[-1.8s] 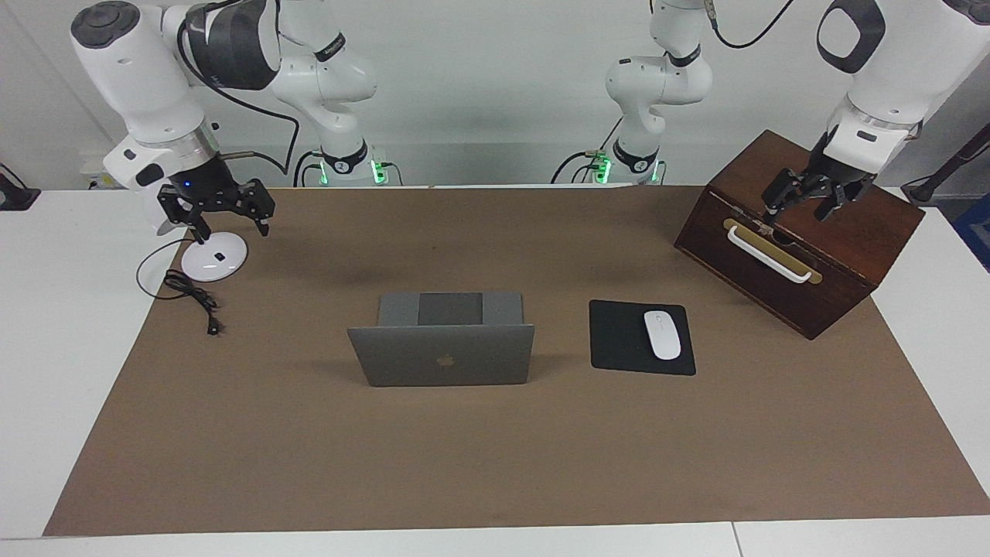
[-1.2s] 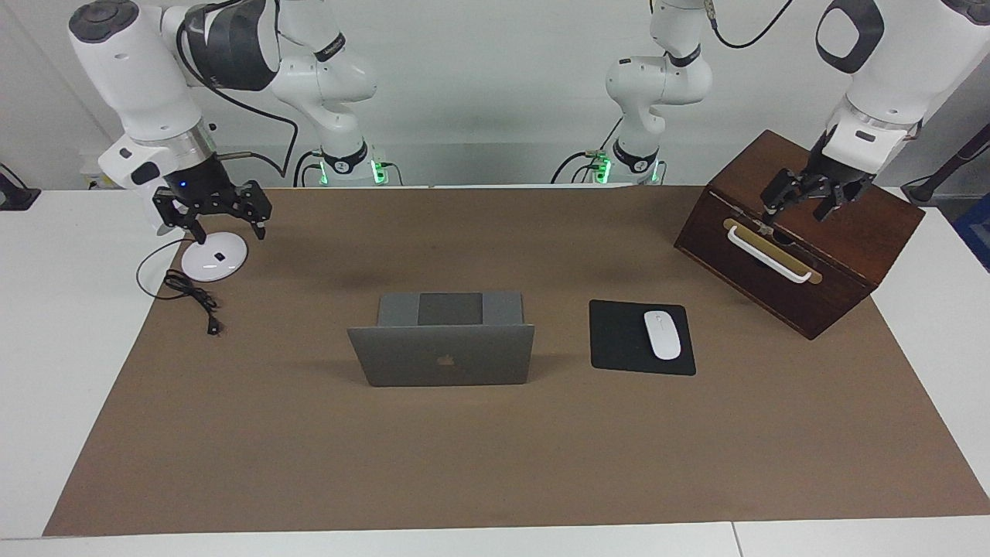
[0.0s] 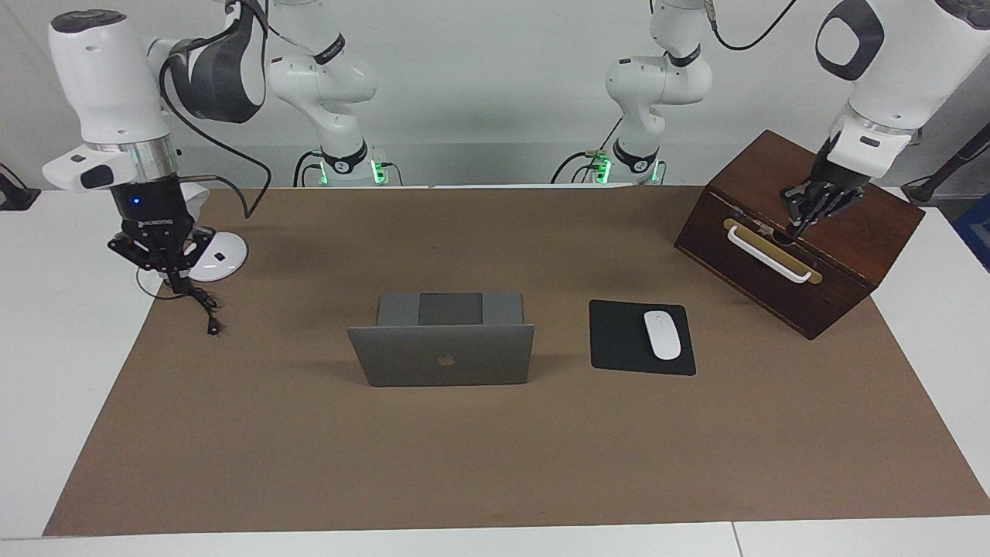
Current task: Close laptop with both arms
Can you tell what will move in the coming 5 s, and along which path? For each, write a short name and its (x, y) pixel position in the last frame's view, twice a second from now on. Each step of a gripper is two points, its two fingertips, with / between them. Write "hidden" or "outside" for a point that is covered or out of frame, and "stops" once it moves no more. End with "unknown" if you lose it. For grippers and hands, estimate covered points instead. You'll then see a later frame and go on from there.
robot's left gripper: (792, 232)/(799, 231) (810, 242)/(810, 242) (796, 268)/(796, 268) (727, 283)/(727, 283) (647, 283)/(648, 283) (587, 279)/(587, 279) (551, 285)/(551, 285) (533, 295)/(534, 295) (523, 300)/(523, 301) (512, 305)/(512, 305) (513, 306)/(513, 306)
robot's right gripper: (180, 291)/(181, 291) (205, 327)/(206, 327) (291, 352)/(291, 352) (364, 345)/(365, 345) (408, 333)/(409, 333) (435, 333)/(435, 333) (439, 342)/(440, 342) (436, 351)/(436, 351) (435, 355)/(436, 355) (441, 355)/(441, 355) (452, 338)/(453, 338)

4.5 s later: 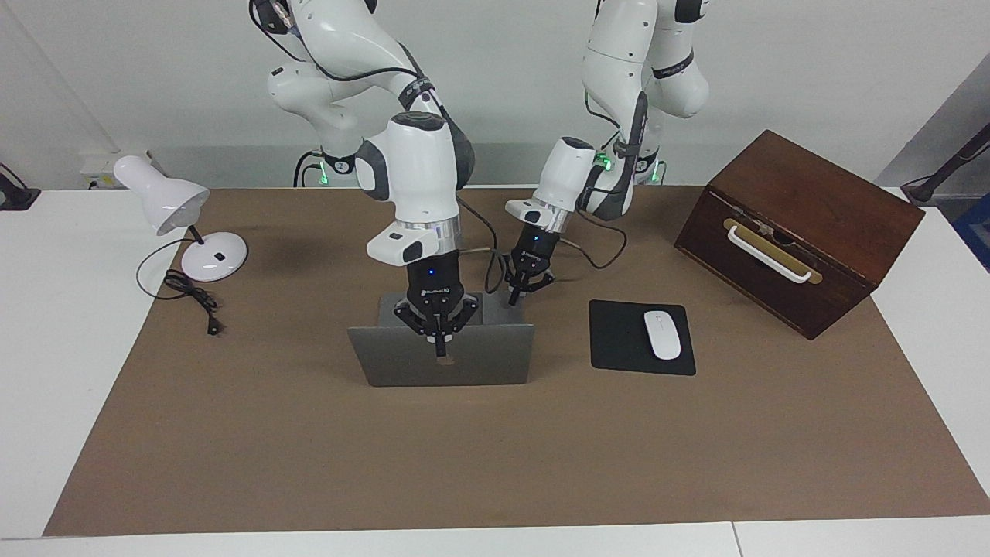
robot's right gripper: (441, 355)/(441, 355) (452, 337)/(453, 337) (453, 319)/(453, 319) (451, 313)/(452, 313) (448, 312)/(449, 312) (448, 312)/(448, 312) (447, 313)/(447, 313) (429, 312)/(429, 312) (344, 286)/(344, 286) (259, 234)/(260, 234) (198, 188)/(221, 189)

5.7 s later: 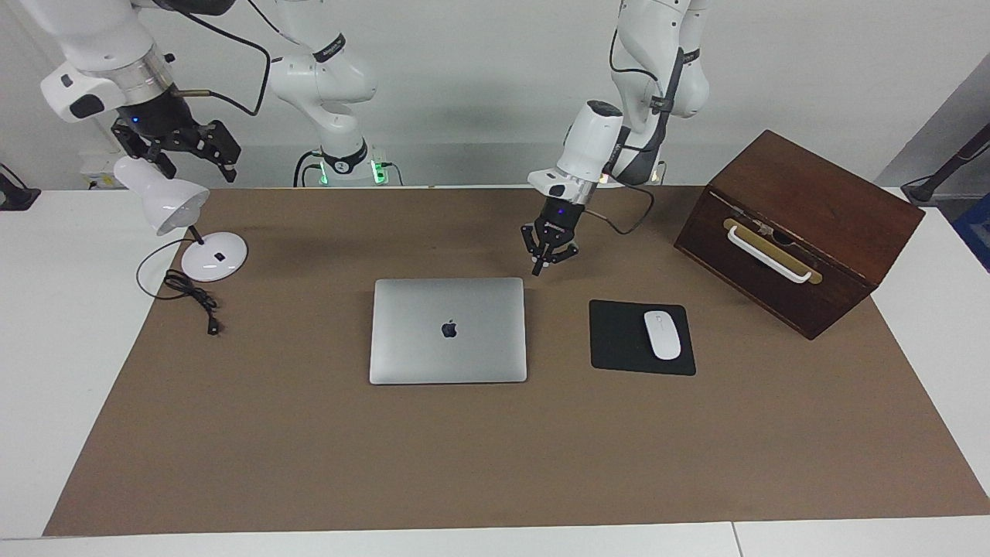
robot's left gripper: (535, 275)/(536, 275) (583, 251)/(583, 252) (646, 225)/(646, 225) (728, 203)/(728, 203) (792, 192)/(796, 192) (797, 194)/(841, 197) (797, 219)/(847, 221) (789, 225)/(835, 223) (782, 225)/(829, 221) (779, 223)/(827, 220) (781, 216)/(829, 213)
robot's right gripper: (174, 175)/(230, 179) (179, 187)/(234, 190) (177, 195)/(234, 197) (176, 199)/(233, 202) (177, 204)/(233, 207) (175, 205)/(231, 208) stops

